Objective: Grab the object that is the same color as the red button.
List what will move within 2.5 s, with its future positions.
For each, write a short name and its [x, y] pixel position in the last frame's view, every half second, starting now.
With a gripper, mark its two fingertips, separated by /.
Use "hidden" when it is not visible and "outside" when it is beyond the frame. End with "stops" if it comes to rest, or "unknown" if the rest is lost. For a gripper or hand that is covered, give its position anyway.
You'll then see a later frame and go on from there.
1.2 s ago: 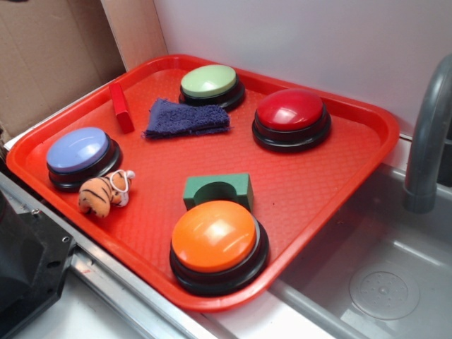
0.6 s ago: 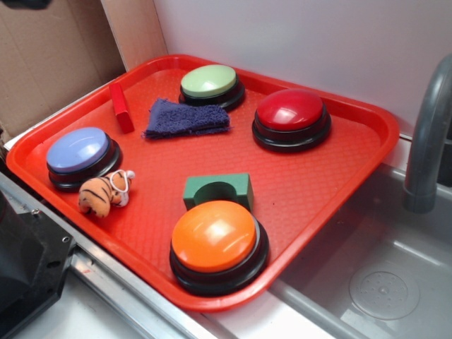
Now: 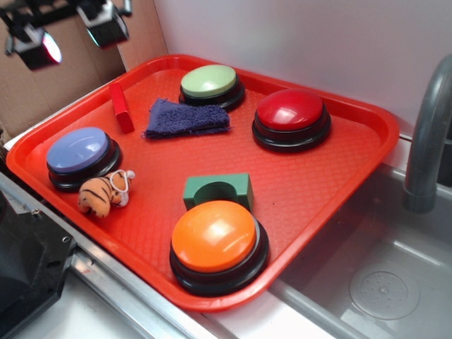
red rectangular block: [121, 108] [121, 108] [121, 108] [113, 95] [110, 75] [123, 59]
robot's right gripper: [53, 51]/[106, 33] [82, 91]/[128, 73] [98, 105]/[140, 89] [106, 105]/[129, 95] [105, 57]/[129, 54] [130, 42]/[155, 43]

